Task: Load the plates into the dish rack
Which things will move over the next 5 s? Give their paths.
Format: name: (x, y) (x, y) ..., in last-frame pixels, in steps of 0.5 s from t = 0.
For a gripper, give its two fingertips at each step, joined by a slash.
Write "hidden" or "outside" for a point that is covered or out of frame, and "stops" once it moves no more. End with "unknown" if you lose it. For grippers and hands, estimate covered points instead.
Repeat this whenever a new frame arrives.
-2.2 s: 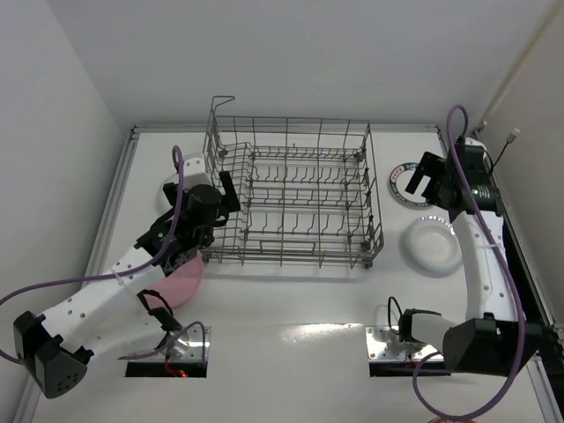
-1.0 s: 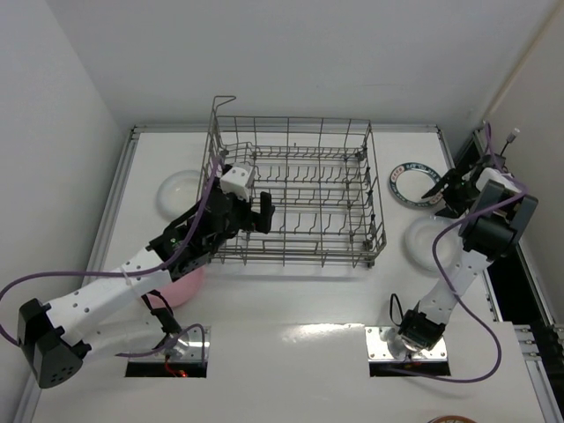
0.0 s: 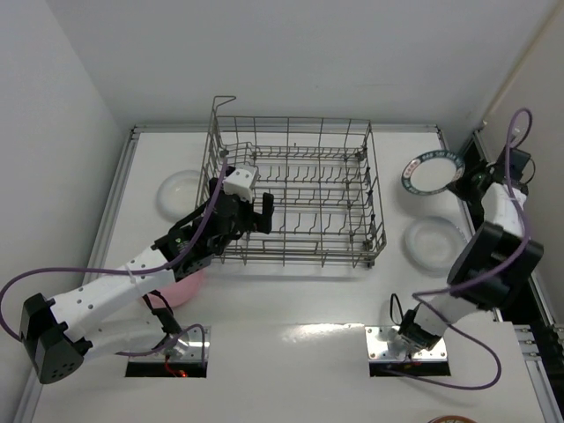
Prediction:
green-rimmed plate: (433, 172) (403, 171) (372, 181) (364, 195) (354, 205) stops
white deep plate: (435, 244) (435, 244) (435, 244) (435, 244) (435, 244) (435, 244) (435, 244) (435, 244) (434, 240) (431, 233) (428, 214)
robot's right gripper: (448, 185)/(448, 185) (431, 159)/(431, 159) (399, 195)/(399, 195) (380, 197)/(380, 197) (367, 191)/(382, 193) (413, 213)/(439, 228) (427, 238)/(440, 262) (424, 247)/(428, 273) (423, 259)/(422, 263) (425, 252)/(425, 253) (428, 234)/(428, 234)

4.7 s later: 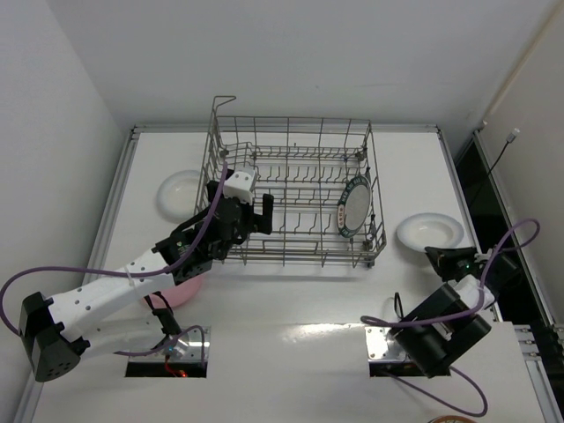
white deep plate: (430, 232) (427, 205) (403, 198) (364, 212) (350, 207) (353, 195) (345, 194) (337, 197) stops
robot's left gripper: (239, 196)/(272, 206) (239, 196)/(272, 206) (239, 197)/(273, 206) (240, 198)/(273, 207) (240, 199)/(273, 208) (239, 199)/(272, 208) (238, 199)/(272, 208) (237, 199)/(271, 207) (222, 203)/(257, 206) (172, 183)/(204, 169) (179, 202)/(201, 180)
robot's right gripper: (427, 247)/(427, 247) (427, 227)/(427, 227) (421, 192)/(421, 192) (383, 202)/(383, 202) (370, 199)/(370, 199) (374, 165)/(374, 165) (356, 180)/(356, 180) (338, 187)/(338, 187) (332, 184)/(353, 183) (352, 178)/(375, 178) (354, 190)/(379, 189)

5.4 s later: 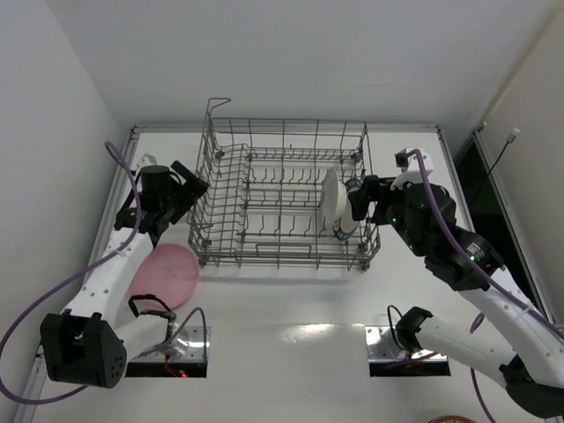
green-rimmed plate: (349, 209) (371, 192) (376, 189) (379, 189) stops
white deep plate: (332, 200) (349, 186) (355, 183) (359, 183) stops
white deep plate: (183, 194) (183, 194) (183, 194) (183, 194) (183, 194) (183, 194) (183, 194) (180, 200) (186, 196) (205, 171) (211, 127)
wire dish rack: (286, 194) (304, 183) (310, 182) (313, 183) stops
robot's left gripper: (191, 205)/(209, 186) (227, 192)/(244, 178) (235, 192)/(260, 180) (236, 149)/(262, 140) (177, 163)/(208, 150) (183, 188)/(212, 181) (189, 203)/(216, 199) (194, 201)/(197, 200) (202, 186)/(206, 185) (205, 172)/(205, 172) (187, 114)/(187, 114)
robot's right gripper: (352, 194)/(378, 192) (357, 194)/(384, 193) (360, 196)/(387, 195) (361, 197)/(388, 196) (363, 198)/(391, 198) (363, 200)/(391, 199) (364, 201)/(393, 200) (367, 200)/(398, 200) stops

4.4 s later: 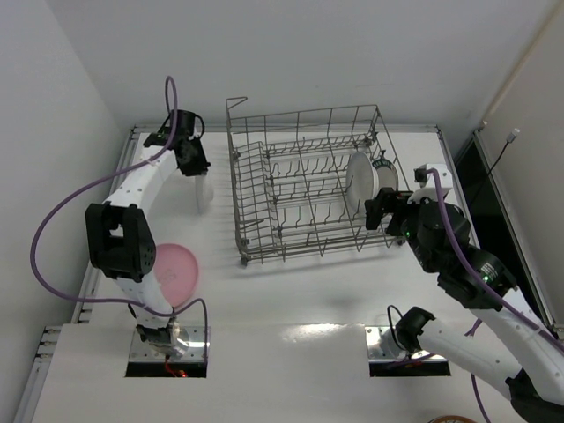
white deep plate: (203, 184) (209, 140) (226, 102) (314, 136) (344, 176) (348, 182) (348, 188) stops
robot's left gripper: (205, 172)/(205, 172) (198, 151)/(198, 151) (215, 96)/(215, 96) (315, 133)/(315, 133) (340, 167)/(340, 167) (349, 169)/(349, 169) (344, 178)/(344, 178) (351, 168)/(378, 158) (242, 140)/(278, 127) (181, 232)/(211, 214) (176, 266)/(200, 245)
robot's right gripper: (368, 201)/(400, 201) (369, 201)/(401, 201) (375, 202)/(406, 202) (386, 202)/(417, 205) (401, 203)/(433, 208) (407, 203)/(440, 210) (413, 205)/(447, 214) (413, 206)/(447, 214) (406, 208)/(440, 215) (388, 207)/(422, 211) (395, 209)/(429, 214)

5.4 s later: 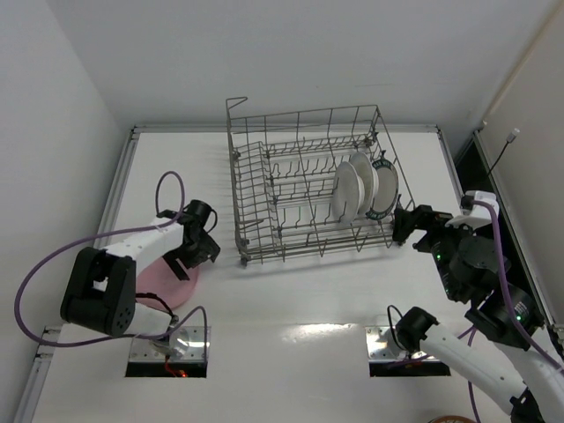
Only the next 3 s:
pink plate: (164, 276) (173, 269) (172, 195) (263, 147) (318, 142) (338, 174) (339, 190)
robot's left gripper: (191, 277)/(211, 262) (204, 265)/(204, 265) (190, 166)/(190, 166) (270, 111)/(270, 111) (343, 143)/(343, 143) (348, 164)/(348, 164) (344, 181)/(346, 180)
robot's right gripper: (397, 209)/(432, 214) (399, 208)/(435, 214) (399, 209)/(435, 215) (399, 210)/(435, 216) (405, 212)/(440, 219) (418, 215)/(454, 223) (416, 213)/(452, 221)

